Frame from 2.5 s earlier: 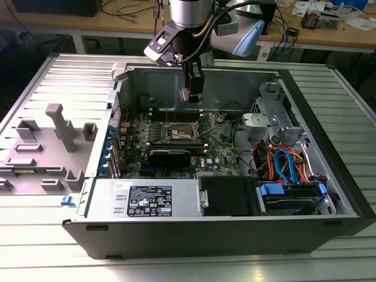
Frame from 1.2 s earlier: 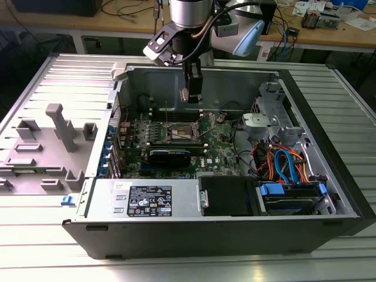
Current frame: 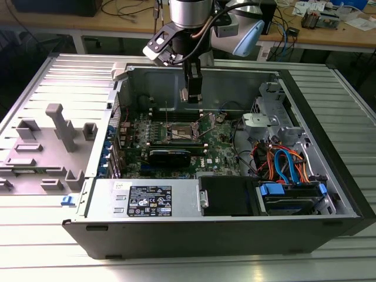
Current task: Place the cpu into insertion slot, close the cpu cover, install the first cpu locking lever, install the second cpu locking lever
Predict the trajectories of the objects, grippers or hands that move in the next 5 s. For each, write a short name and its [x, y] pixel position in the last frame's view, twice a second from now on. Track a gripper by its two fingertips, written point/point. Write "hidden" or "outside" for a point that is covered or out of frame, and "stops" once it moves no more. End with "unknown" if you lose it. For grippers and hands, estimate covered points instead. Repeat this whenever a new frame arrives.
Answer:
square silver CPU: [191, 95] [190, 96] [189, 97] [188, 98] [187, 100] [186, 106] [185, 111] [184, 116] [184, 118] [184, 121] [183, 124]
gripper: [193, 102]/[190, 90] [193, 102]/[190, 90] [193, 102]/[190, 90] [192, 103]/[190, 91] [187, 106]/[185, 94] [187, 110]/[185, 98] [186, 118]/[184, 106] [186, 122]/[184, 109] [186, 124]/[184, 112] [185, 129]/[184, 117] [185, 132]/[183, 120]

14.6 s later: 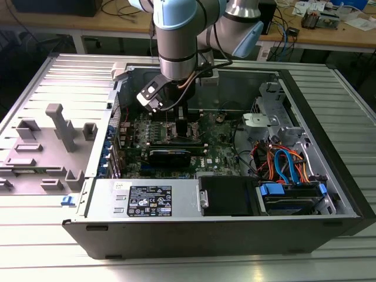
gripper: [182, 136]/[181, 123] [182, 133]/[181, 120] [182, 129]/[181, 119] [182, 124]/[182, 124] [182, 124]/[182, 124] [182, 124]/[182, 124] [182, 124]/[182, 124] [182, 123]/[182, 122] [182, 119]/[182, 119] stops

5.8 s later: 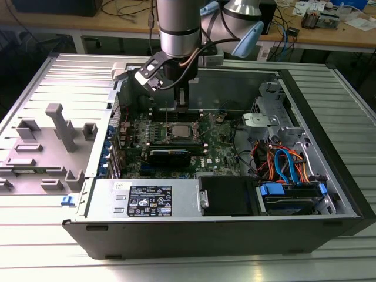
gripper: [182, 117]/[182, 117] [182, 115]/[182, 115] [186, 115]/[186, 115] [187, 115]/[186, 115] [187, 115]/[187, 115] [188, 115]/[188, 115] [189, 115]/[188, 115] [189, 115]/[189, 115] [189, 115]/[189, 114] [189, 112]/[189, 112] [189, 111]/[189, 110]

